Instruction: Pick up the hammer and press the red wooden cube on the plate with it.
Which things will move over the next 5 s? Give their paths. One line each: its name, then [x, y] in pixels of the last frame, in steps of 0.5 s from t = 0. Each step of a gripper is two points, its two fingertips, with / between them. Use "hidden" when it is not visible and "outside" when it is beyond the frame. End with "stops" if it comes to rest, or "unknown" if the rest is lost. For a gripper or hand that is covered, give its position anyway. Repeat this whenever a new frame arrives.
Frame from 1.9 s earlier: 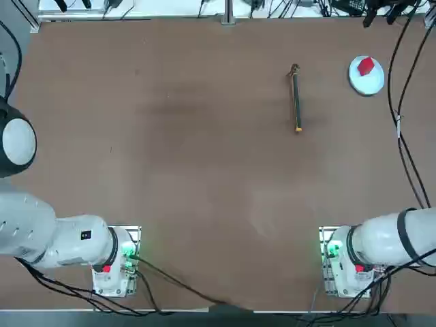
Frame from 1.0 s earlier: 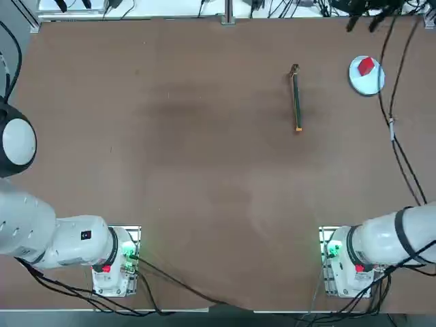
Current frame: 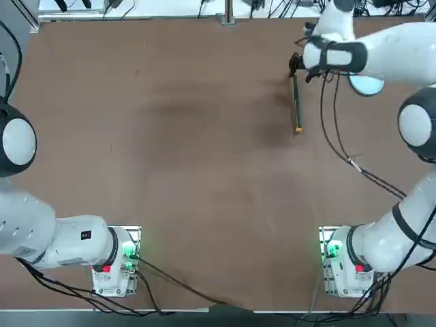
hammer with dark green handle and orange tip: [296, 97] [296, 97] [296, 97] [297, 96] [310, 83] [349, 63] [383, 61] [377, 77] [375, 72] stops
right gripper: [290, 76]/[307, 82] [289, 82]/[305, 88] [289, 84]/[301, 88] [293, 83]/[299, 86] [307, 72]/[313, 74] [343, 52]/[350, 54] [376, 49]/[383, 51] [370, 68]/[376, 69] [369, 61]/[375, 63] stops

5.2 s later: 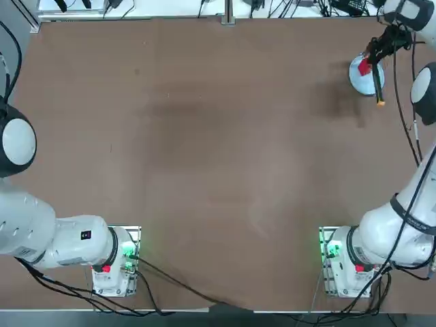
hammer with dark green handle and orange tip: [376, 72] [375, 76] [375, 80] [364, 69] [339, 62] [303, 77] [291, 91] [291, 98] stops
right gripper: [369, 63]/[375, 65] [368, 66]/[375, 68] [368, 70]/[375, 72] [356, 60]/[363, 62] [329, 52]/[336, 54] [297, 66]/[303, 68] [286, 80]/[292, 82] [286, 87]/[292, 88] [284, 88]/[294, 88] [286, 75]/[301, 75] [300, 52]/[318, 51]

